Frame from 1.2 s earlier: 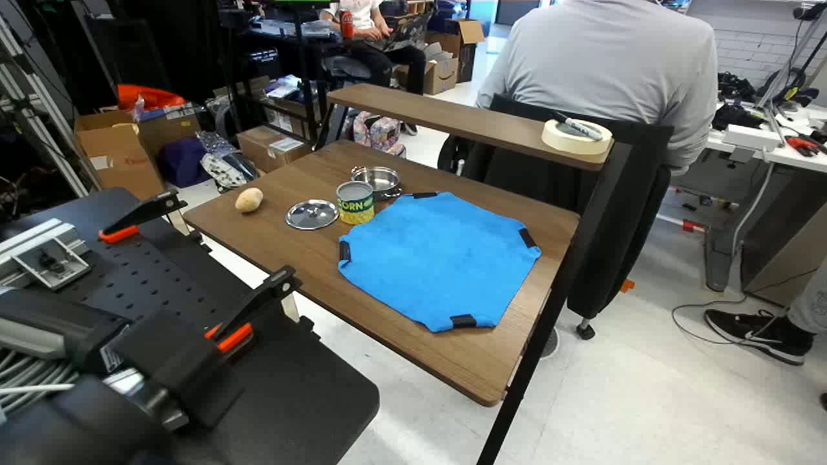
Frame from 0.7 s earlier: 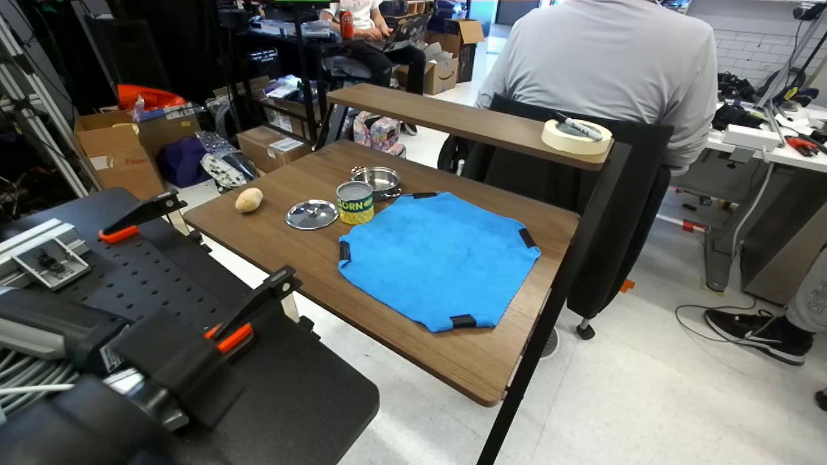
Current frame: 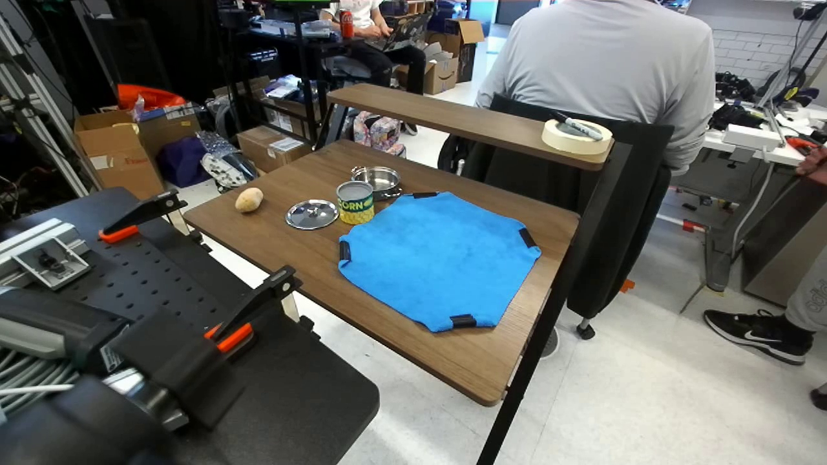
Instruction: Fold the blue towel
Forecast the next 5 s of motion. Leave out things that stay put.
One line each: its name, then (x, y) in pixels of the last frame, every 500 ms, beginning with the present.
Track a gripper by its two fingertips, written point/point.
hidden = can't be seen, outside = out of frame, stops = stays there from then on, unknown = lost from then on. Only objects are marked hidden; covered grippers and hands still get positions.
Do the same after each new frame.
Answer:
gripper: outside outside (300, 12)/outside (378, 102)/(379, 76) (420, 146)/(417, 122) (427, 157)/(423, 134) (424, 173)/(421, 149) (424, 198)/(422, 174) (428, 198)/(427, 176) (429, 205)/(427, 189) (428, 198)/(428, 196)

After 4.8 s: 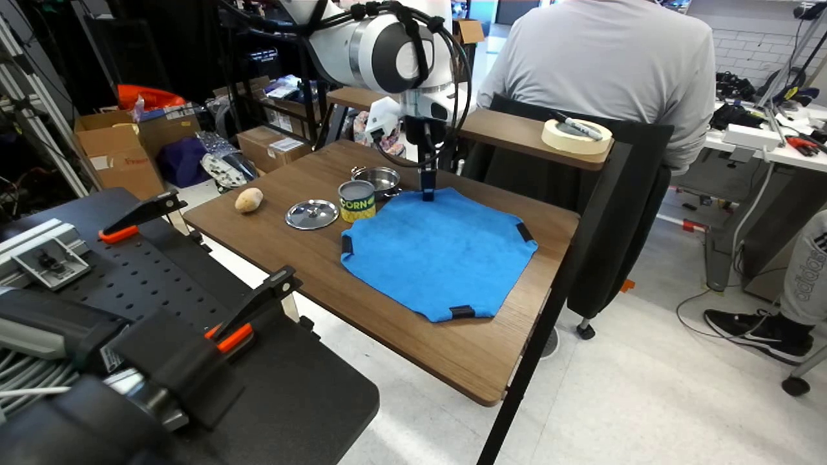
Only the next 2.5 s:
gripper: (428, 201)/(428, 193) (430, 198)/(430, 197) (445, 196)/(445, 195) (445, 202)/(445, 201) (457, 237)/(457, 235) (450, 262)/(449, 260)

